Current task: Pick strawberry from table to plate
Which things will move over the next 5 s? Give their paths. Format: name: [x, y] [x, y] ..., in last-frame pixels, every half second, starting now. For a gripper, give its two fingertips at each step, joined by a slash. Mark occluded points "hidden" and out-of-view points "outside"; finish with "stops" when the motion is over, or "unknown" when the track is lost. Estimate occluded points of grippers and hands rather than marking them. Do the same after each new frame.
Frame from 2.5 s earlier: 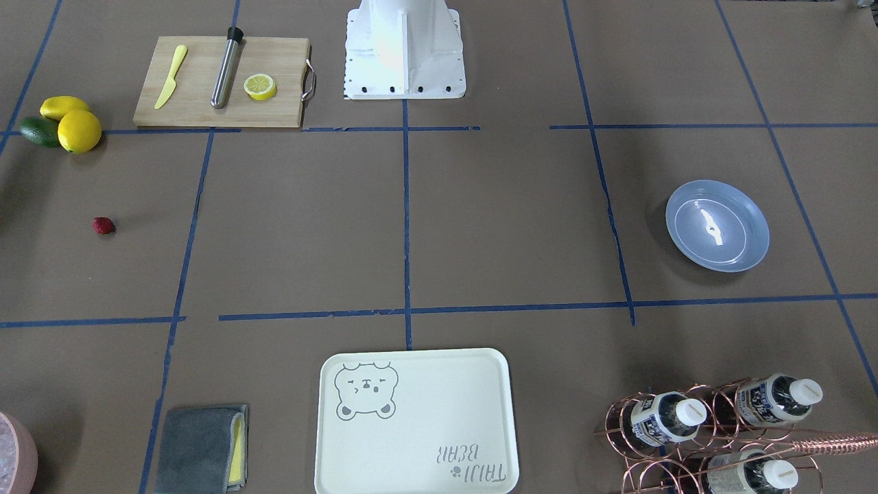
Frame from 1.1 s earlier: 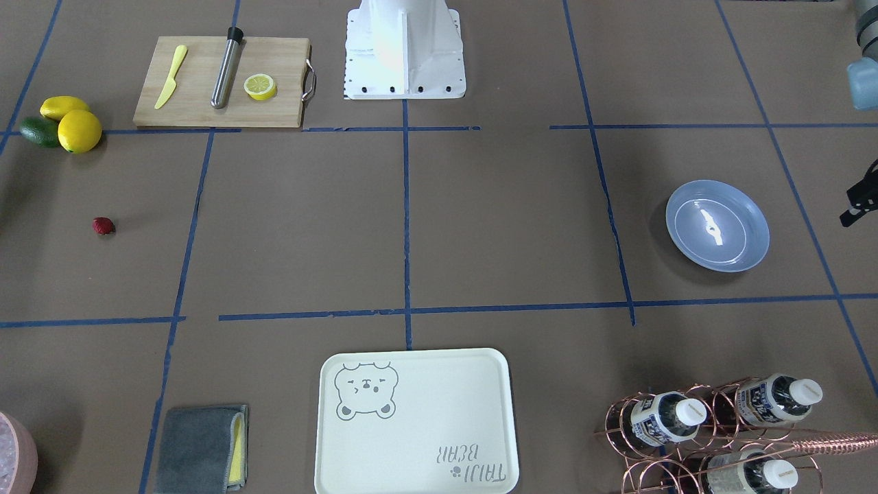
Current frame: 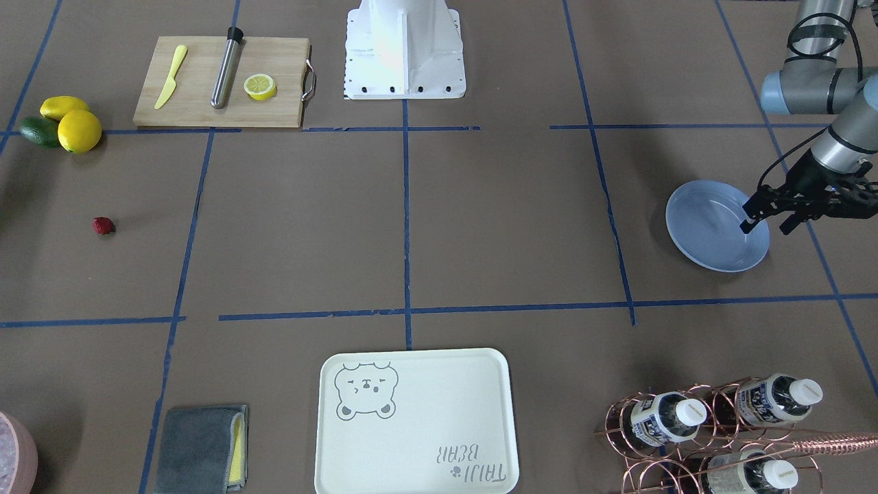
blue plate: [718, 225] [718, 225] [703, 224] [686, 223] [664, 222] [560, 224] [456, 226] [407, 227] stops
robot's left gripper: [779, 233]/[742, 231] [767, 235]/[739, 234] [756, 235]/[749, 234] [740, 217]/[737, 217] [715, 221]/[713, 221] [549, 223]/[547, 223] [464, 215]/[462, 215] [453, 214]/[451, 214] [454, 211]/[447, 212] [471, 192]/[436, 195] [515, 191]/[469, 193]
robot's right gripper: outside outside outside outside outside outside outside outside outside [45, 201]/outside [86, 205]/[35, 205]

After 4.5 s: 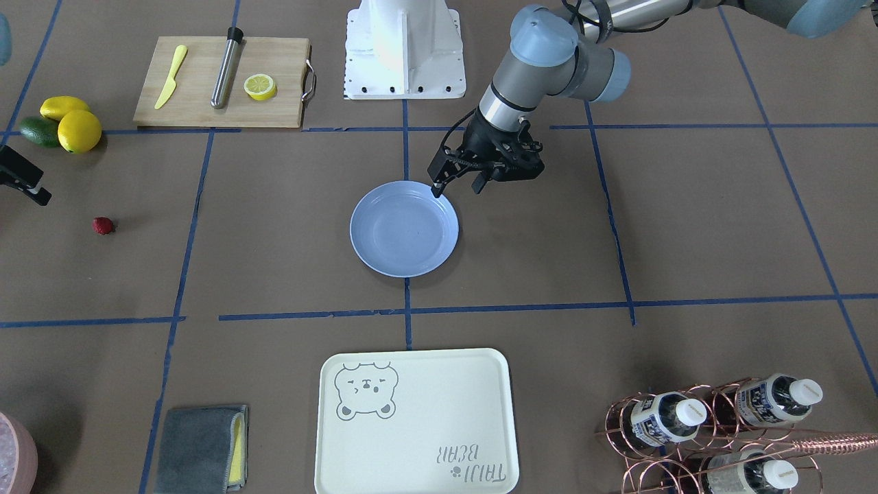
red strawberry: [103, 225] [103, 225] [103, 225] [103, 225] [103, 225] [103, 225] [103, 225] [121, 219] [154, 208] [263, 201] [359, 205]
robot's left gripper: [471, 192]/[436, 195] [515, 191]/[469, 193] [553, 206]/[505, 208] [581, 207]/[533, 208] [592, 210]/[543, 212] [593, 210]/[544, 212] [593, 211]/[545, 213] [610, 213]/[561, 215] [721, 226]/[662, 222] [869, 242]/[800, 231] outside/[871, 236]
robot's right gripper: [45, 201]/outside [86, 205]/[35, 205] [109, 217]/[59, 217] [124, 230]/[74, 231] [121, 231]/[79, 232] [123, 229]/[83, 229] [117, 231]/[96, 231] [118, 220]/[100, 222] [157, 208]/[138, 210] [279, 200]/[259, 202] [377, 208]/[359, 210]

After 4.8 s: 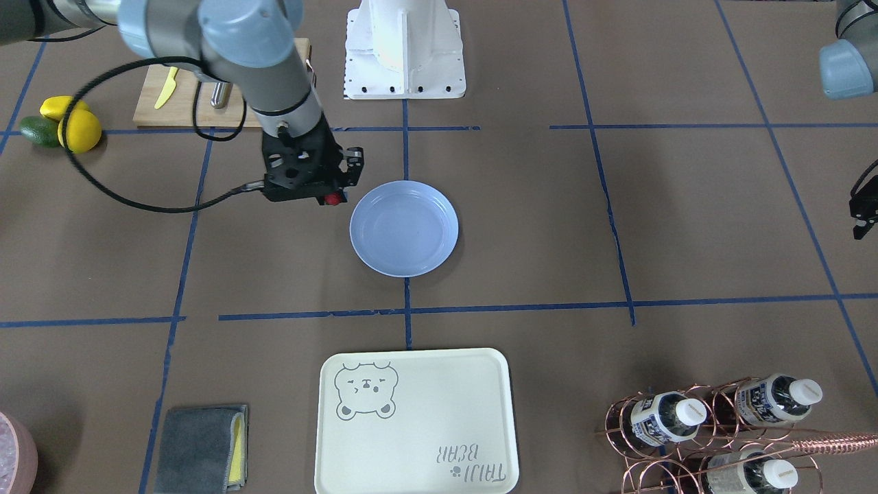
red strawberry: [332, 198] [393, 215] [403, 223] [405, 231] stops
robot's left gripper: outside/[857, 236] outside/[874, 232] outside/[874, 231] outside/[874, 231] outside/[874, 232] outside/[877, 232] outside outside outside stops
robot's right gripper: [341, 200]/[322, 203] [404, 217]/[386, 219] [422, 230]/[405, 232] [420, 234]/[403, 236] [420, 234]/[398, 237] [422, 221]/[370, 225] [261, 209]/[195, 218] [8, 208]/outside outside outside outside

